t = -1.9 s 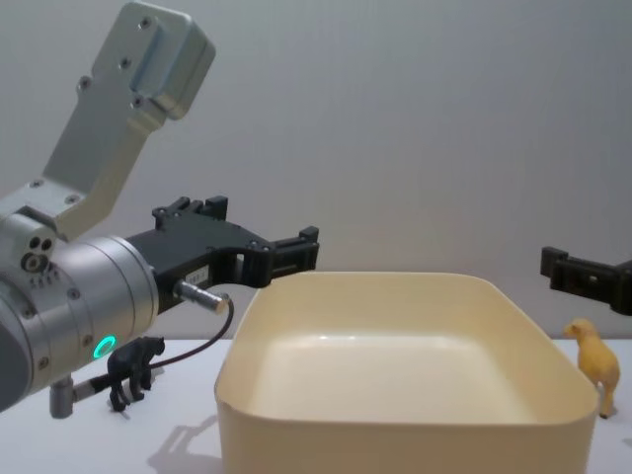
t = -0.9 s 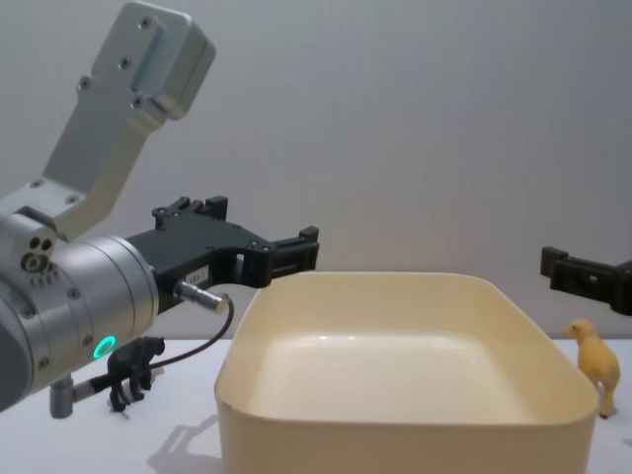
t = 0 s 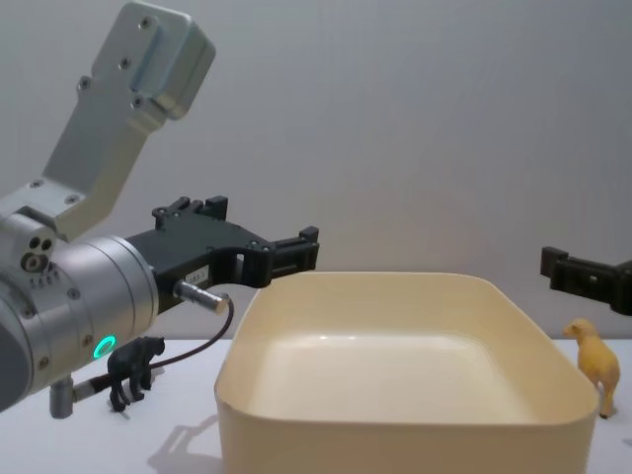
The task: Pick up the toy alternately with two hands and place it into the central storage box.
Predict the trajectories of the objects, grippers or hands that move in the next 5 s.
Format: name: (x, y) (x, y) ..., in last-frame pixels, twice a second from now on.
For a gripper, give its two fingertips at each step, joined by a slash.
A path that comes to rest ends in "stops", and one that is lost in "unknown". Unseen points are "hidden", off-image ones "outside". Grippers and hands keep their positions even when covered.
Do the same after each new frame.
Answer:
orange striped toy tiger: hidden hidden hidden hidden hidden hidden hidden hidden hidden (533, 294) (385, 375)
right gripper: (547, 263)/(630, 255) (580, 275)/(630, 267) outside outside outside outside outside outside outside (518, 257)/(547, 250) (402, 258)/(453, 249)

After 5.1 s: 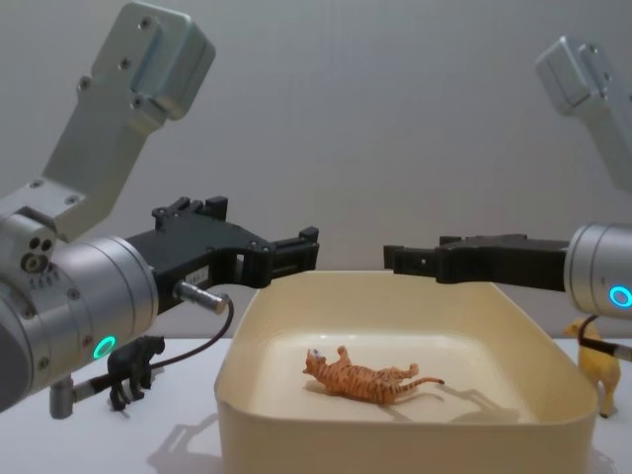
orange striped toy tiger: (363, 380) (363, 380) (363, 380) (363, 380) (363, 380) (363, 380) (363, 380) (363, 380) (363, 380) (363, 380) (368, 359)
yellow toy sheep: (595, 363) (595, 363) (595, 363) (595, 363) (595, 363) (594, 363) (589, 361) (630, 349) (623, 276) (508, 253) (432, 365)
right gripper: (389, 258)/(445, 248) (481, 258)/(550, 249) (564, 282)/(616, 274) (598, 318)/(630, 308) (578, 351)/(630, 337) (573, 377)/(622, 361) (587, 387)/(609, 373) outside (617, 301)/(630, 290) (495, 273)/(516, 266) (402, 270)/(445, 264)

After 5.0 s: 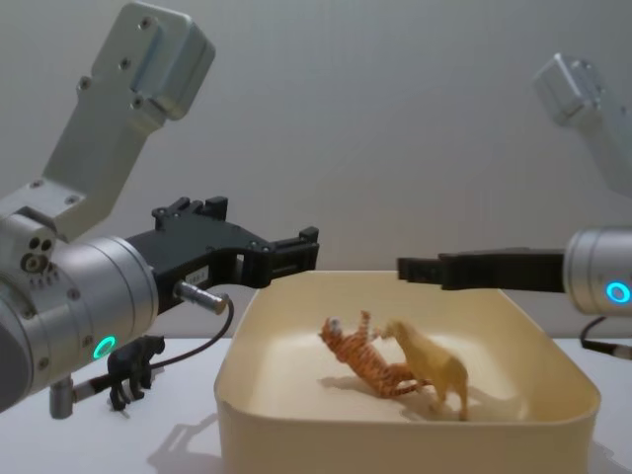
yellow toy sheep: (432, 365) (412, 405) stops
black toy panther: (133, 368) (133, 368) (133, 368) (133, 368) (133, 368) (133, 368) (133, 368) (133, 368) (137, 367) (147, 365) (187, 305)
left gripper: (218, 208)/(310, 245) (218, 208)/(310, 245) (219, 208)/(311, 245) (195, 228)/(285, 260) (151, 257)/(243, 282) (93, 302)/(185, 317) (89, 345)/(169, 354) (107, 357)/(185, 364) (124, 362)/(178, 367) (144, 364)/(167, 367) (182, 306)/(204, 311)
right gripper: (402, 270)/(445, 264) (415, 266)/(471, 260) (486, 257)/(550, 253) (504, 254)/(573, 248) (516, 252)/(588, 246) stops

